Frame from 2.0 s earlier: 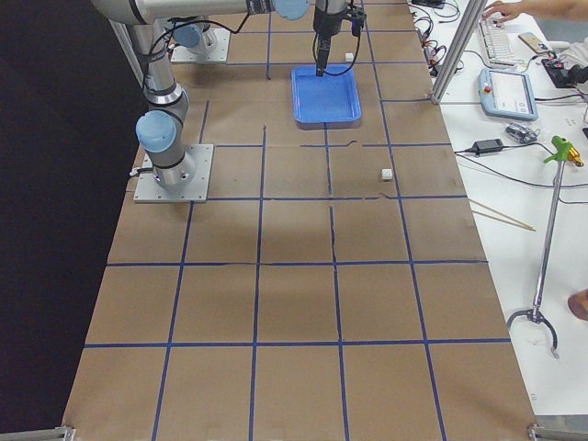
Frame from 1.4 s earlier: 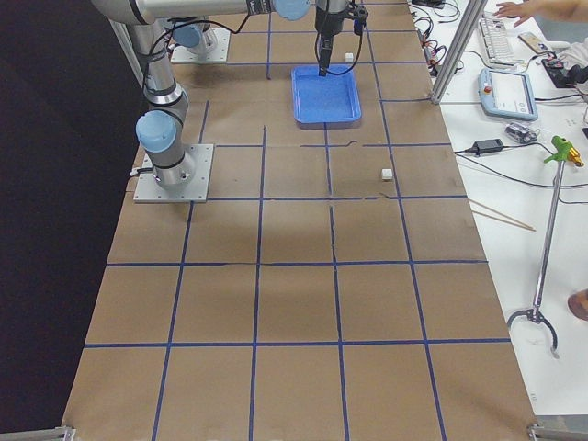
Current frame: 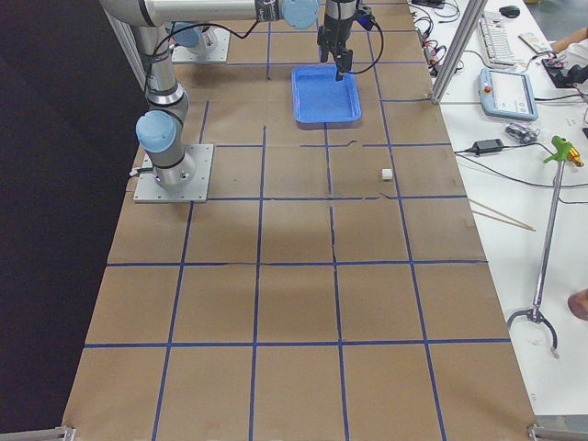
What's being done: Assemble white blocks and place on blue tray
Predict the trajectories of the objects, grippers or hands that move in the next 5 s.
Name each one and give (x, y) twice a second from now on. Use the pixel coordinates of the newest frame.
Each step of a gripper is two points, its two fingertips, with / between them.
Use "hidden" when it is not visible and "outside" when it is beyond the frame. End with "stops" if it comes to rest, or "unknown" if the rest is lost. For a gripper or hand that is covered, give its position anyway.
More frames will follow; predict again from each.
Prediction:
robot's left gripper: outside/(306, 4) (327, 8)/(312, 17) (338, 23)/(319, 29) (346, 36)/(328, 41) (355, 46)/(335, 46) (357, 49)/(338, 47) (361, 51)/(343, 50) (360, 58)/(342, 56) (355, 60)/(345, 59) (353, 53)/(345, 52) (346, 54)/(338, 54)
robot's right gripper: (331, 70)/(350, 83) (342, 94)/(368, 103) (369, 114)/(398, 117) (396, 138)/(426, 137) (395, 151)/(422, 149) (388, 162)/(413, 161) (382, 166)/(407, 166) (377, 172)/(401, 172) (375, 173)/(398, 173) (379, 173)/(394, 173) (383, 173)/(392, 172)

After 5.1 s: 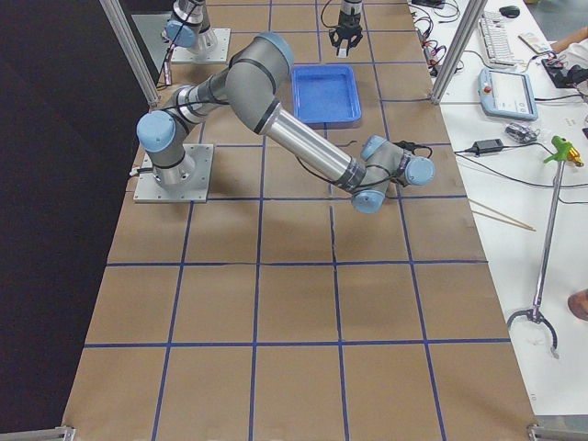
white block: (342, 52) (336, 71) (331, 83) (329, 89) hidden hidden hidden hidden hidden (324, 91) hidden
robot's left gripper: (345, 56)/(337, 56) (337, 74)/(329, 74) (334, 87)/(326, 86) (330, 92)/(323, 92) (336, 90)/(317, 90) (336, 84)/(316, 84) (332, 68)/(311, 68) (323, 38)/(303, 37) (314, 9)/(295, 9) outside/(298, 5) outside/(300, 5)
robot's right gripper: (383, 172)/(392, 172) (387, 164)/(397, 163) (385, 143)/(395, 142) (367, 125)/(377, 124) (353, 124)/(363, 123) (351, 124)/(360, 123) (351, 116)/(360, 115) (349, 105)/(358, 105) (342, 86)/(351, 86) (333, 86)/(342, 86) (329, 93)/(337, 93)

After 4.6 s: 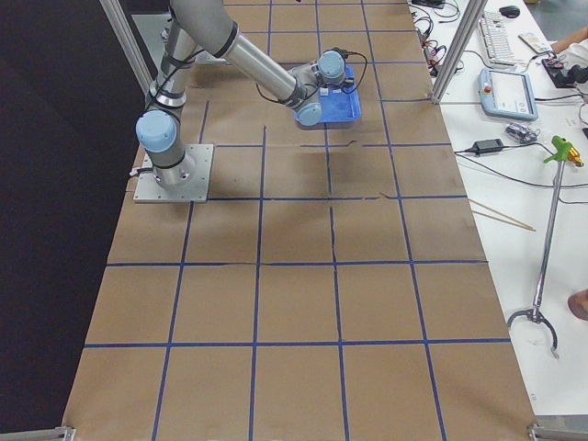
robot's left gripper: outside/(298, 5) outside/(300, 5) outside/(303, 4) outside/(302, 5) outside/(302, 3) outside/(305, 1) outside outside stops
robot's right gripper: (333, 88)/(341, 88) (328, 94)/(336, 94) (323, 96)/(331, 96) stops

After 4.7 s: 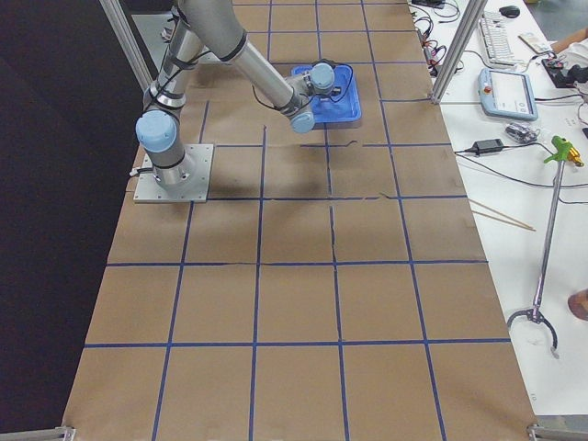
robot's right gripper: (320, 96)/(328, 96) (319, 97)/(327, 97) (319, 98)/(327, 98) (314, 95)/(334, 96) (317, 90)/(338, 93) (318, 81)/(339, 86) (321, 81)/(342, 90) (326, 88)/(341, 104) (327, 77)/(333, 96) (324, 57)/(325, 76) (321, 50)/(318, 69)

